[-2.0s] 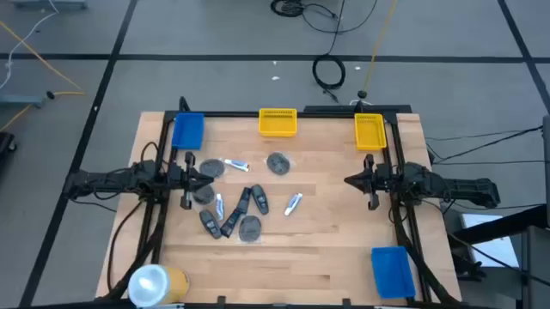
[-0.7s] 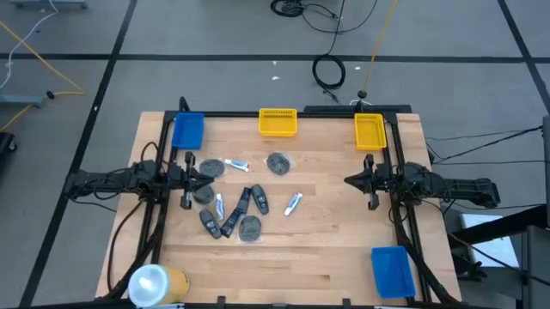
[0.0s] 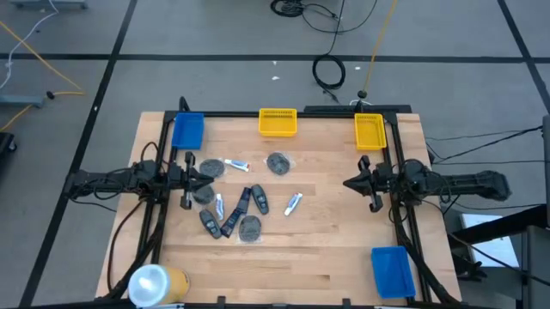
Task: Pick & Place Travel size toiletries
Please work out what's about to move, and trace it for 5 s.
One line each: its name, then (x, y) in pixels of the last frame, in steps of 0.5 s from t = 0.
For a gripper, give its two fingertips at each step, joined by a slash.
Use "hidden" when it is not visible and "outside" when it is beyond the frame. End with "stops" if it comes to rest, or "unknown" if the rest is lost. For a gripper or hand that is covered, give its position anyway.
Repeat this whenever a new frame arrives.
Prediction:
white toothpaste tube: (293, 204) (293, 204) (293, 204) (293, 204) (297, 206) (324, 222) (361, 247) (375, 259) (388, 271) (391, 279) (391, 281)
robot's right gripper: (342, 185)/(342, 185) (320, 195)/(319, 191) (296, 207)/(291, 194) (291, 210)/(285, 199) (290, 204)/(289, 200) (328, 226)/(329, 225) (384, 263)/(385, 262) (396, 280)/(397, 278) (396, 280)/(399, 275) (391, 275)/(395, 268) (343, 247)/(345, 244)

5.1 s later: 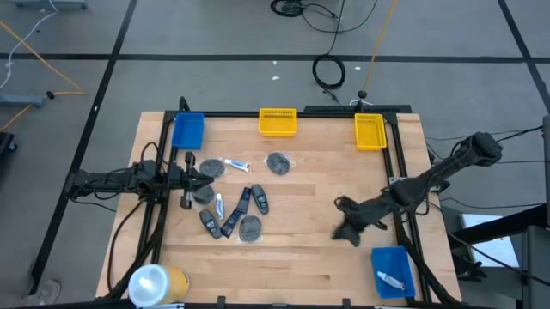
wrapped round grey pad: (278, 163) (278, 163) (278, 163) (279, 162) (281, 160) (269, 145) (275, 123) (272, 124) (278, 118) stops
robot's right gripper: (329, 236)/(329, 232) (293, 192)/(294, 185) (278, 183)/(278, 170) (278, 172)/(279, 164) (279, 167)/(279, 166) (275, 139)/(275, 139) (278, 120)/(278, 120) (277, 117)/(277, 117) (281, 116)/(281, 116) stops

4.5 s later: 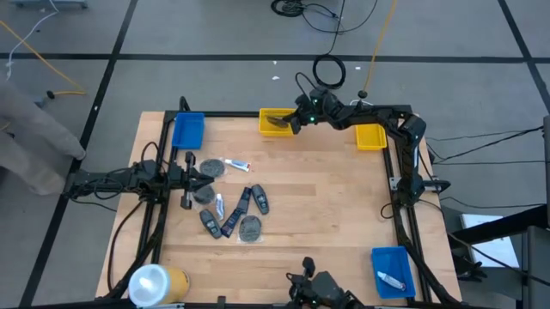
robot's left gripper: (215, 179)/(215, 180) (215, 179)/(215, 180) (215, 179)/(215, 180) (215, 179)/(215, 180) (215, 179)/(215, 180) (215, 179)/(215, 180) (214, 178)/(214, 179) (196, 164)/(196, 165) (232, 163)/(232, 164) (245, 157)/(246, 158) (241, 160)/(244, 169)
robot's right gripper: (283, 117)/(283, 117) (282, 117)/(282, 117) (286, 113)/(286, 113) (278, 113)/(283, 108) (273, 120)/(274, 117) (277, 172)/(277, 172) (280, 187)/(280, 187) (303, 177)/(303, 177) (286, 173)/(286, 173) stops

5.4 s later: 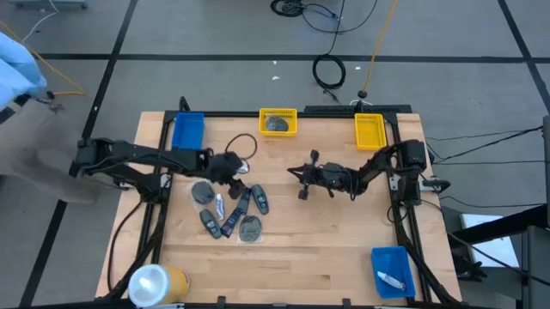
dark navy tube: (244, 200) (242, 199) (240, 198) (223, 160) (195, 133) (189, 127) (189, 124) (189, 122) (188, 128) stops
yellow canister with white lid: (158, 286) (158, 286) (158, 286) (158, 286) (158, 286) (157, 285) (156, 283) (156, 282) (156, 280) (157, 276) (159, 270)
robot's left gripper: (237, 175)/(244, 186) (239, 190)/(249, 197) (242, 192)/(246, 195) (230, 158)/(233, 159) (197, 112)/(200, 114) (194, 115)/(197, 116) (205, 112)/(209, 113) (190, 116)/(194, 118) (186, 131)/(189, 132) (183, 129)/(186, 130) (186, 125)/(189, 126)

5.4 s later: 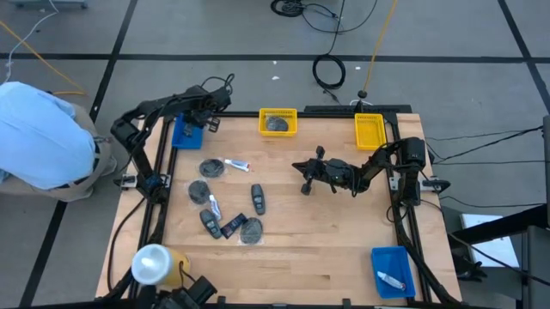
small grey bottle: (258, 199) (258, 199) (258, 199) (258, 199) (258, 199) (258, 199) (258, 199) (258, 199) (261, 199) (266, 198) (273, 193)
robot's left gripper: (188, 122)/(191, 124) (190, 126)/(193, 127) (191, 127)/(194, 128) (192, 129)/(195, 130) (183, 125)/(193, 129) (229, 127)/(237, 134) (256, 168)/(261, 177) (232, 168)/(241, 175) (246, 188)/(251, 197) (257, 192)/(261, 201) (255, 193)/(260, 202)
robot's right gripper: (292, 164)/(292, 164) (292, 164)/(292, 164) (292, 164)/(292, 164) (292, 164)/(292, 164) (292, 164)/(292, 164) (292, 164)/(292, 164) (291, 164)/(291, 164) (269, 183)/(269, 181) (260, 199)/(264, 183) (260, 204)/(268, 189) (267, 202)/(271, 190)

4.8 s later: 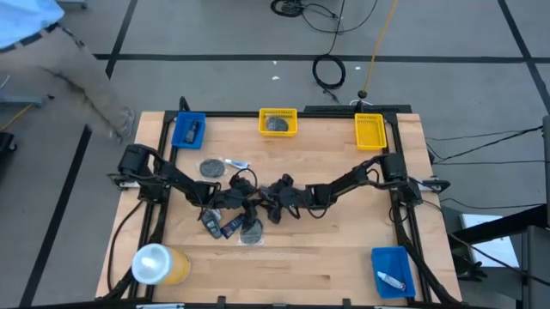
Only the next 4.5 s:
small grey bottle: (267, 197) (282, 189) (314, 140) (340, 128) (364, 125) (366, 128) (368, 131) stops
robot's left gripper: (259, 193)/(264, 202) (250, 181)/(257, 189) (254, 174)/(261, 182) (253, 173)/(260, 180) (254, 176)/(261, 183) (254, 177)/(261, 184) (254, 177)/(261, 185) (254, 177)/(261, 185) (256, 180)/(262, 187) (258, 185)/(264, 192)
robot's right gripper: (262, 205)/(268, 191) (278, 190)/(281, 181) (318, 149)/(325, 143) (358, 132)/(368, 130) (363, 131)/(374, 129) (363, 133)/(373, 130) (362, 133)/(374, 129) (356, 121)/(368, 117) (300, 175)/(303, 163) (275, 231)/(270, 219)

